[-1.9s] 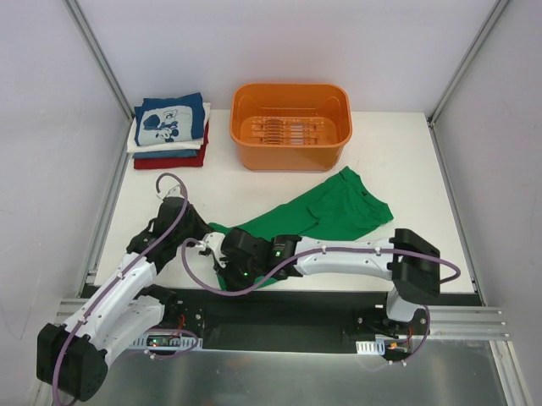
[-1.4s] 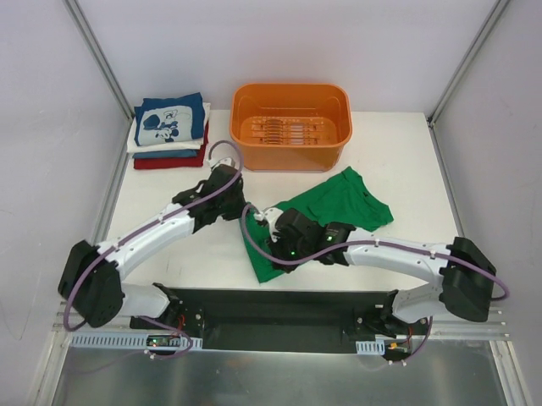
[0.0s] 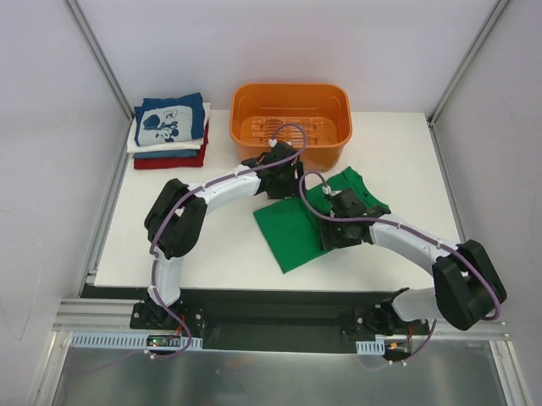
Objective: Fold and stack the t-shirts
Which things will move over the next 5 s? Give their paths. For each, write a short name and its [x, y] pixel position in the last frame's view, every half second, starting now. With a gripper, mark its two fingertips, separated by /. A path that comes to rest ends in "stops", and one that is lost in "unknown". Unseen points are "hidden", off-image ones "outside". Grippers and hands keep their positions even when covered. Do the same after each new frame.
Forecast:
green t-shirt: [320, 218] [320, 218] [320, 218] [325, 213] [325, 213] [325, 213] [317, 220] [298, 236] [297, 234] [311, 229] [319, 224]
robot's left gripper: [288, 196]/[307, 195] [268, 200]/[295, 199] [223, 231]/[249, 226] [205, 244]/[231, 235] [190, 243]/[216, 231] [178, 246]/[201, 229] [177, 247]/[200, 230] [171, 246]/[195, 229] stops
robot's right gripper: [322, 247]/[340, 244] [326, 235]/[354, 232] [291, 234]/[316, 228] [300, 220]/[326, 215] [264, 241]/[287, 223] [272, 249]/[283, 242] [278, 246]/[278, 246] [253, 269]/[253, 269] [256, 256]/[256, 256] [290, 231]/[290, 231] [328, 210]/[328, 210]

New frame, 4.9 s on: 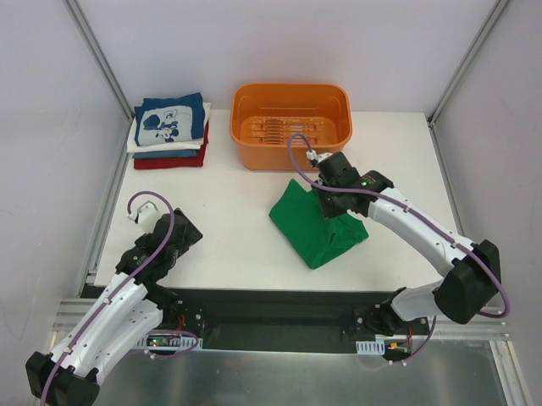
green t-shirt: [318, 224] [322, 223] [325, 221] [326, 221] [325, 222] [310, 233] [285, 247] stops
robot's left gripper: [170, 248]/[194, 231] [170, 247]/[194, 230] [170, 246]/[195, 229] [172, 246]/[196, 230] [177, 247]/[202, 231] [181, 246]/[205, 231] [196, 244]/[220, 231] [254, 245]/[276, 247] [255, 261]/[278, 261] [259, 264]/[282, 266] [233, 248]/[259, 245]
robot's right gripper: [324, 212]/[324, 212] [341, 203]/[341, 203] [349, 198]/[349, 198] [345, 201]/[372, 192] [315, 215]/[341, 206] [293, 240]/[315, 225] [282, 245]/[304, 225] [286, 231]/[311, 230] [287, 234]/[312, 236] [293, 216]/[319, 212] [334, 222]/[363, 221]

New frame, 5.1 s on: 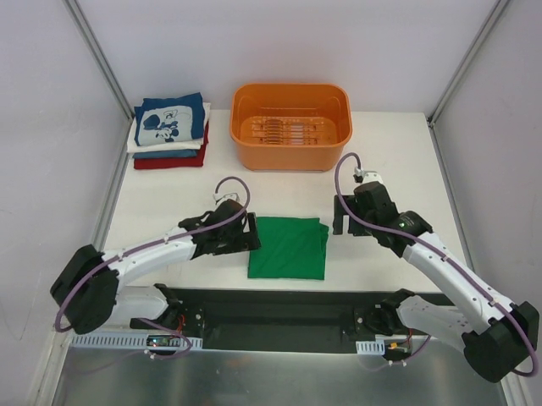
green t-shirt: [288, 248] [291, 248] [291, 246] [235, 219] [197, 174] [194, 137] [192, 92] [202, 95] [205, 93] [197, 104] [178, 108]
robot's left gripper: [234, 248]/[260, 245] [261, 246]/[273, 245] [267, 239]/[267, 239] [210, 205]/[210, 205] [180, 159]/[181, 159] [180, 120]/[180, 120] [175, 81]/[175, 81] [186, 79]/[187, 79] [190, 78]/[190, 78] [179, 91]/[180, 91] [155, 98]/[156, 98]
robot's right gripper: [335, 223]/[364, 223] [338, 227]/[368, 226] [343, 229]/[373, 228] [351, 227]/[382, 228] [362, 225]/[392, 229] [364, 226]/[395, 230] [366, 228]/[397, 232] stops

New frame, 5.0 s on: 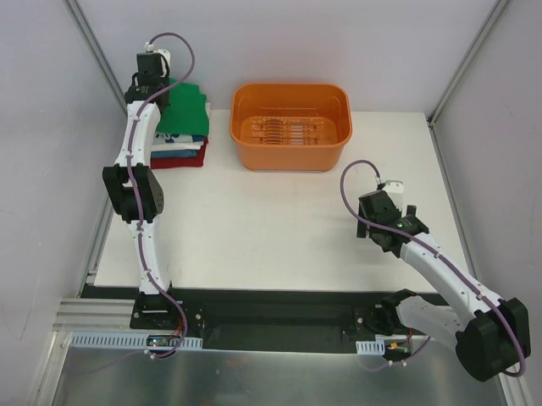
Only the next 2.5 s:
robot's left gripper: [155, 98]/[156, 99] [145, 100]/[155, 102] [136, 110]/[166, 111] [183, 137]/[213, 135] [197, 208]/[225, 205] [188, 231]/[215, 226]

